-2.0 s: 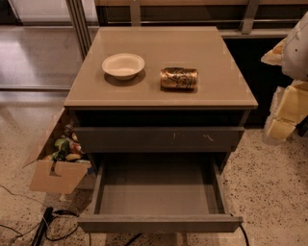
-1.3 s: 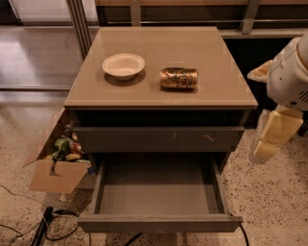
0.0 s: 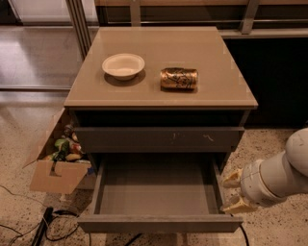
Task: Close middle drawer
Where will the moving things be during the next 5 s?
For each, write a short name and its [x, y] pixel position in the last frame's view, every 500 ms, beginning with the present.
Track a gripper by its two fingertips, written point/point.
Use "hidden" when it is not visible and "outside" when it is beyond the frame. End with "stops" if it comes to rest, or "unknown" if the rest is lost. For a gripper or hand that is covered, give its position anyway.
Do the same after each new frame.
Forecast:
robot gripper: [222, 184]/[221, 209] [218, 191]/[218, 206] [214, 199]/[214, 203] [204, 208]/[204, 212] [194, 217]/[194, 220] [186, 224]/[187, 227] [184, 228]/[185, 232] [181, 233]/[182, 236] [180, 234]/[181, 238] [179, 230]/[182, 240] [176, 219]/[183, 244]

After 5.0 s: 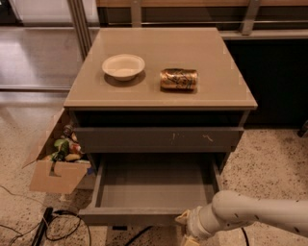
gray drawer: [159, 188] [159, 177] [159, 171] [159, 167] [159, 163] [159, 161] stops
robot gripper: [176, 219]/[183, 244] [175, 203]/[176, 233] [175, 192]/[174, 207] [177, 185]/[176, 198] [179, 177]/[177, 211] [179, 162]/[173, 200] [177, 155]/[169, 192] [179, 158]/[172, 197] [182, 165]/[179, 209] [184, 171]/[183, 219] [180, 181]/[180, 215]

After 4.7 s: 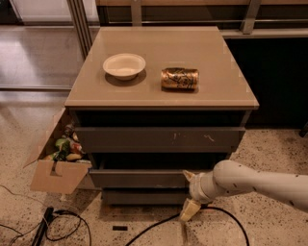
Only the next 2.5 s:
robot gripper: [183, 172]/[183, 220] [179, 185]/[178, 212] [177, 195]/[176, 206] [178, 193]/[178, 196] [180, 184]/[180, 186] [180, 184]/[180, 186]

